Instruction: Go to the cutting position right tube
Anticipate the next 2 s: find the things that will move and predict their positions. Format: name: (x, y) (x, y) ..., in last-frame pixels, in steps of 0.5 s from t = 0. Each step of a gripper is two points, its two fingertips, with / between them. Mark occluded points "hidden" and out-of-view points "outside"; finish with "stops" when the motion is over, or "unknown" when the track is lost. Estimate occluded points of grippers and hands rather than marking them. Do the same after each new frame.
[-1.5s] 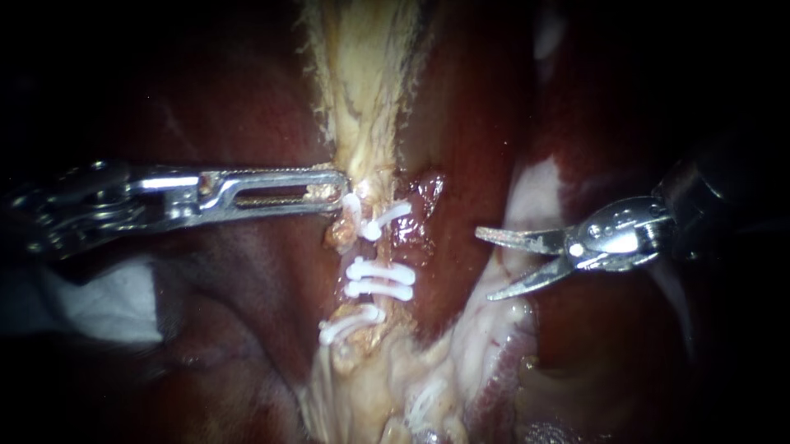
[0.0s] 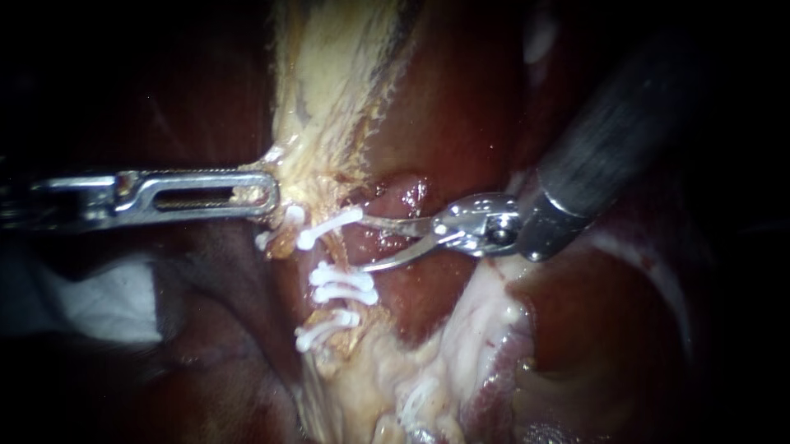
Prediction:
right gripper: (352, 218)/(348, 271) (334, 233)/(333, 281) (314, 249)/(316, 298) (297, 255)/(303, 306) (278, 255)/(285, 305)

